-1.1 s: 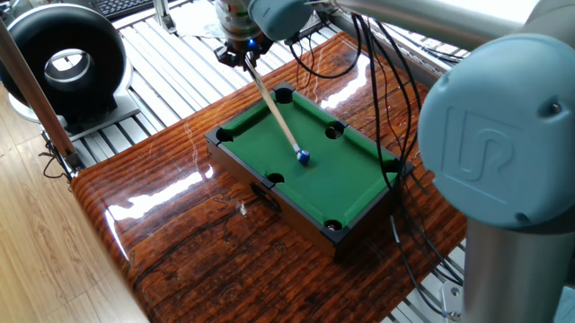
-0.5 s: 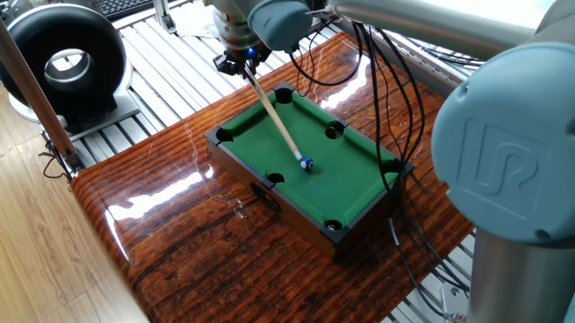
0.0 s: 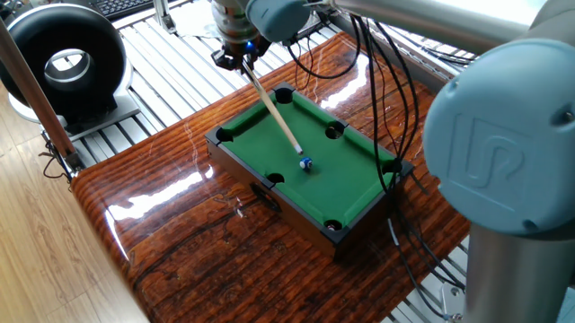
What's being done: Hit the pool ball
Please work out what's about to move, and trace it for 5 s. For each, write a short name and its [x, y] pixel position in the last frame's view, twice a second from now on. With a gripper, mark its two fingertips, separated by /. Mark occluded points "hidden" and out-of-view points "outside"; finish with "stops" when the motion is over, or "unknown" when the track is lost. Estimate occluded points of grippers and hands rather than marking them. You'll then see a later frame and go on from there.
wooden cue stick: [270, 104] [268, 96] [265, 96] [262, 97] [262, 101] [260, 105] [252, 110] [243, 113] [238, 115] stops
gripper: [246, 70]/[246, 69] [243, 61]/[243, 61] [239, 60]/[240, 60] [237, 64]/[238, 63] [237, 69]/[237, 69] [236, 72]/[236, 72] [233, 75]/[234, 75] [229, 79]/[230, 79] stops

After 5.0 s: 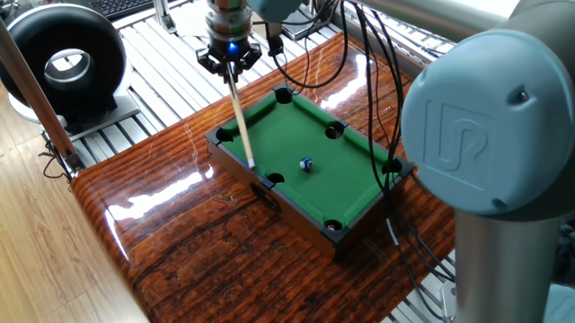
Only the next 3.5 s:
wooden cue stick: [239, 115] [242, 118] [245, 121] [247, 122] [237, 115] [209, 115] [152, 147] [145, 149]
gripper: [230, 80]/[231, 80] [229, 84]/[230, 84] [232, 87]/[232, 87] [232, 87]/[238, 86] [223, 86]/[239, 84] [219, 86]/[239, 84] [230, 88]/[231, 88] [230, 90]/[231, 90]

